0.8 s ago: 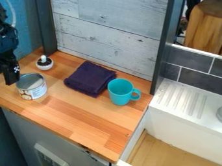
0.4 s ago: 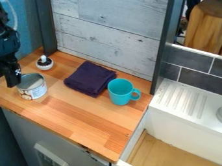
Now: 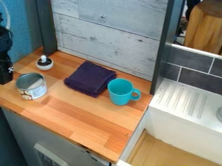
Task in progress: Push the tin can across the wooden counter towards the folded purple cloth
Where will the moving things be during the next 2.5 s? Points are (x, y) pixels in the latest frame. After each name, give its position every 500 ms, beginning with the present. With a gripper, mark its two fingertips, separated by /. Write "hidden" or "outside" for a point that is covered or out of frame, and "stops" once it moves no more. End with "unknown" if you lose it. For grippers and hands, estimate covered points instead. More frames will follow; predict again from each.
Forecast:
tin can: (32, 86) (36, 85) (40, 83) (44, 81) (52, 75) (59, 68)
black robot gripper: (5, 84)/(0, 74) (11, 86)/(3, 76) (18, 89)/(7, 78) (24, 91)/(10, 80) (34, 86)/(20, 77) (43, 80)/(28, 74)

